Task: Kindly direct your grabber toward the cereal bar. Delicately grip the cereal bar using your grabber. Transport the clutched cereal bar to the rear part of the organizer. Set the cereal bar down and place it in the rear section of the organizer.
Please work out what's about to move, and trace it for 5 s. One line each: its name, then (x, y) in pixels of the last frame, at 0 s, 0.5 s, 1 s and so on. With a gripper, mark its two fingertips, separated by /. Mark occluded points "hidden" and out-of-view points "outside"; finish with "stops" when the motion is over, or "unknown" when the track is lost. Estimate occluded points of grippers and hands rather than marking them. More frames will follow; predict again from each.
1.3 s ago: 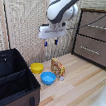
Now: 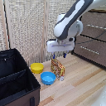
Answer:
yellow granola bar box: (58, 69) (58, 69) (57, 69) (57, 69) (56, 67) (57, 57) (56, 45) (55, 37) (54, 34) (52, 33) (46, 34)
gripper: (65, 56)/(55, 57) (62, 63)/(53, 64) (61, 65)/(52, 66) (59, 65)/(52, 66) (57, 64)/(55, 64) (58, 53)/(55, 53) (57, 39)/(55, 40) (57, 33)/(54, 33) (58, 30)/(55, 30) (57, 29)/(54, 29) (51, 31)/(49, 31)

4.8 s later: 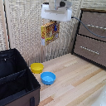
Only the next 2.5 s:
yellow granola bar box: (50, 33) (40, 37) (29, 41) (17, 46) (8, 49) (2, 44)
gripper: (55, 30)/(52, 29) (45, 33)/(43, 32) (35, 37)/(33, 36) (23, 43)/(21, 41) (12, 47)/(11, 45) (5, 41)/(3, 40)

